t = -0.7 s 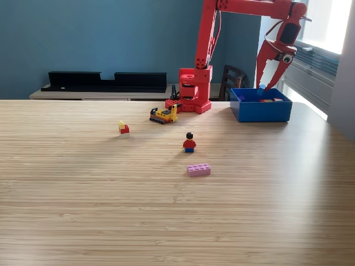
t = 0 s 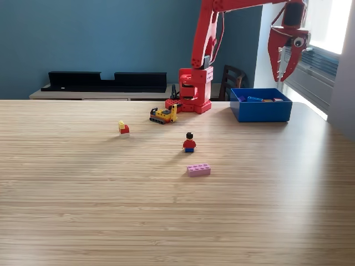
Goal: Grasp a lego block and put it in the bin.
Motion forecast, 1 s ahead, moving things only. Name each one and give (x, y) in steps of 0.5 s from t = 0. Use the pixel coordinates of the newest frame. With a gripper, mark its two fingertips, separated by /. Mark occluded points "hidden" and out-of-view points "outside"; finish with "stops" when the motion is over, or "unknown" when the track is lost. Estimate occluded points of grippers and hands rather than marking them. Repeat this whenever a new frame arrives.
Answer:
gripper: (279, 83)/(280, 83) (219, 85)/(219, 85) (177, 84)/(177, 84)

